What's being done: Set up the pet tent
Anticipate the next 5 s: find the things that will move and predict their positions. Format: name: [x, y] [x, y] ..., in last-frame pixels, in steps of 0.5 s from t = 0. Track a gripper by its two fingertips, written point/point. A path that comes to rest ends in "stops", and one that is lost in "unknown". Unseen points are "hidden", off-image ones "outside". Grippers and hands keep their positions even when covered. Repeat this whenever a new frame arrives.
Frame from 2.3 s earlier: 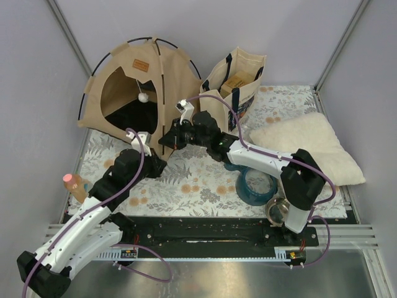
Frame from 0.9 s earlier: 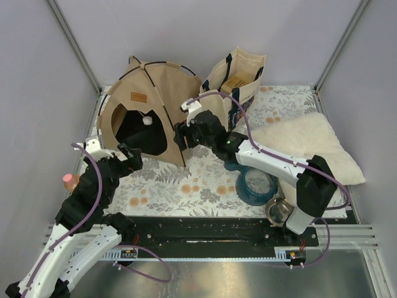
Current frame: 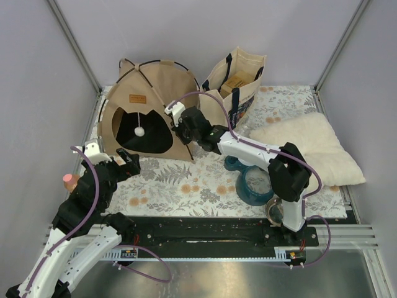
white fluffy cushion: [305, 155] [305, 155] [305, 155] [305, 155] [297, 140] [290, 125] [253, 135] [231, 169] [230, 178] [230, 178] [228, 174]
teal pet feeder stand: [252, 175] [252, 175] [252, 175] [252, 175] [252, 175] [252, 175] [252, 175] [261, 174] hidden hidden [270, 172]
robot's left gripper: [115, 161]/[137, 154] [114, 161]/[137, 154] [117, 162]/[139, 157] [123, 164]/[145, 160] [124, 165]/[146, 161] [125, 165]/[146, 161] [124, 163]/[146, 159] [131, 163]/[151, 159] [161, 175]/[178, 171] [182, 177]/[197, 174] [203, 169]/[203, 169]
robot's right gripper: [178, 134]/[178, 134] [182, 139]/[198, 127] [262, 108]/[284, 116] [283, 126]/[300, 136] [292, 130]/[292, 130] [305, 102]/[305, 102] [255, 115]/[255, 115] [204, 163]/[221, 157] [224, 157]/[245, 154] [249, 171]/[270, 172] [252, 169]/[252, 169]

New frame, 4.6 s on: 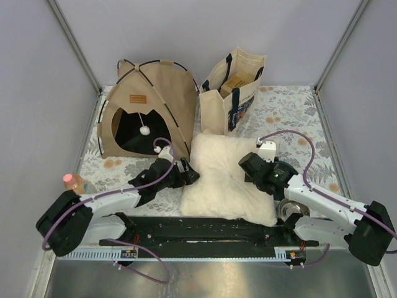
beige fabric pet tent: [149, 110] [149, 110] [149, 110] [149, 110] [149, 110] [149, 110] [150, 109] [155, 106] [160, 102] stops
white fluffy cushion: [230, 178] [227, 173] [196, 179] [155, 183] [146, 178] [151, 169] [155, 161] [157, 156] [160, 152] stops
robot's left gripper: [184, 178]/[199, 175] [205, 166]/[205, 166] [184, 172]/[184, 172] [126, 180]/[126, 180] [133, 177]/[133, 177] [137, 171]/[137, 171] [158, 161]/[158, 161] [149, 145]/[149, 145] [144, 143]/[145, 143] [137, 149]/[148, 145] [129, 146]/[149, 138]
robot's right gripper: [251, 173]/[266, 174] [249, 168]/[249, 168] [211, 176]/[211, 176] [152, 172]/[152, 172] [155, 173]/[155, 173] [148, 156]/[148, 156] [162, 151]/[163, 150] [158, 152]/[161, 151] [157, 154]/[173, 149] [165, 163]/[182, 157] [185, 165]/[204, 158]

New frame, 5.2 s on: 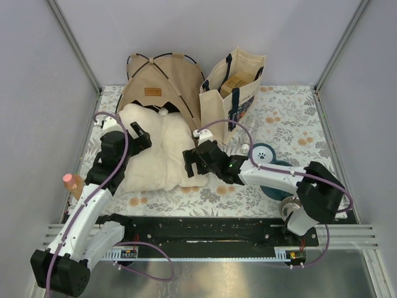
beige fabric pet tent: [163, 101] [165, 98] [169, 97] [171, 97] [168, 98] [166, 99] stops
white fluffy cushion: [160, 149] [162, 144] [159, 139] [156, 136] [157, 140] [160, 142] [161, 142] [163, 140] [161, 130] [162, 126] [163, 125]
robot's left gripper: [128, 142]/[148, 134] [143, 131]/[144, 130] [151, 122]/[152, 121] [146, 123]/[156, 118] [135, 125]/[154, 117] [126, 132]/[146, 124] [117, 154]/[136, 143] [145, 151]/[145, 151] [150, 137]/[150, 137] [152, 108]/[152, 108] [149, 112]/[149, 112]
robot's right gripper: [186, 168]/[204, 160] [192, 170]/[193, 170] [182, 162]/[182, 162] [177, 146]/[177, 146] [180, 158]/[196, 151] [185, 160]/[204, 153] [180, 158]/[198, 153] [180, 150]/[180, 150] [171, 123]/[171, 123] [179, 128]/[179, 128] [174, 118]/[174, 118]

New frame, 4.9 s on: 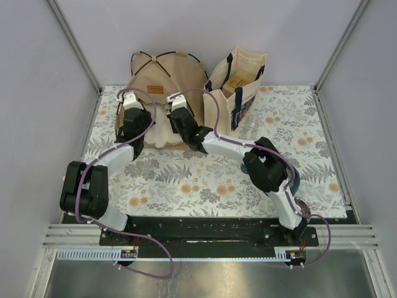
teal pet feeder stand: [270, 172] [270, 172] [270, 172] [270, 172] [270, 172] [270, 172] [270, 172] [270, 172] [270, 172] [266, 169] [261, 166]
robot's left gripper: [149, 113]/[149, 113] [145, 114]/[155, 110] [143, 120]/[155, 115] [141, 122]/[152, 117] [149, 144]/[158, 140] [140, 143]/[151, 136] [129, 136]/[140, 129] [139, 133]/[151, 126] [133, 146]/[150, 138] [132, 149]/[149, 141] [132, 149]/[149, 141]
robot's right gripper: [175, 119]/[175, 119] [172, 126]/[185, 120] [175, 126]/[183, 122] [177, 143]/[183, 141] [175, 133]/[178, 132] [180, 139]/[190, 135] [203, 137]/[219, 135] [248, 150]/[266, 153] [270, 160]/[280, 165] [268, 162]/[269, 162] [259, 158]/[260, 159]

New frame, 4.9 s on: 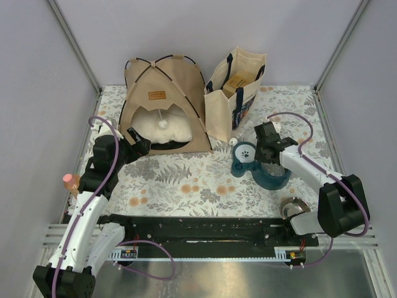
clear plastic water bottle: [245, 129] [245, 127] [244, 125] [244, 125] [245, 125] [248, 127] [253, 133] [247, 145] [238, 143] [235, 145] [227, 156]
robot's left gripper: [132, 149]/[149, 141] [131, 151]/[149, 143] [126, 151]/[145, 142] [126, 153]/[144, 143] [127, 153]/[145, 144] [137, 154]/[155, 148] [144, 155]/[161, 151] [188, 164]/[200, 168] [225, 161]/[235, 168] [233, 164]/[236, 166] [218, 166]/[221, 173]
robot's right gripper: [259, 159]/[260, 159] [253, 155]/[268, 156] [243, 121]/[262, 128] [245, 113]/[259, 125] [242, 116]/[253, 128] [248, 119]/[257, 127] [248, 119]/[260, 124] [242, 127]/[253, 130] [235, 129]/[242, 132] [234, 131]/[243, 135] [235, 138]/[250, 139]

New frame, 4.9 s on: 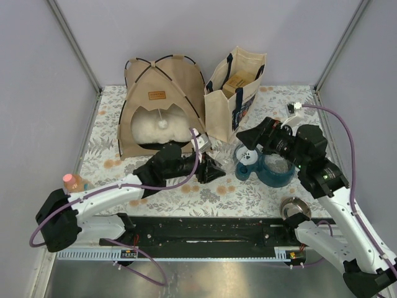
clear plastic water bottle: [228, 154] [223, 160] [234, 158] [246, 156] [256, 155] [255, 156] [252, 157] [248, 157] [245, 156] stops
robot's left gripper: [222, 166]/[225, 172] [213, 170]/[216, 177] [212, 172]/[215, 179] [197, 157]/[211, 173] [191, 157]/[207, 171] [190, 158]/[206, 172] [189, 159]/[205, 173] [186, 157]/[203, 170] [181, 155]/[199, 168] [178, 155]/[197, 167] [174, 155]/[193, 167]
robot's right gripper: [237, 134]/[252, 136] [230, 151]/[245, 151] [230, 152]/[242, 153] [246, 151]/[261, 152] [256, 144]/[273, 146] [254, 147]/[271, 149] [251, 148]/[268, 149] [243, 151]/[261, 149] [237, 151]/[255, 147] [235, 152]/[256, 147] [241, 138]/[265, 134]

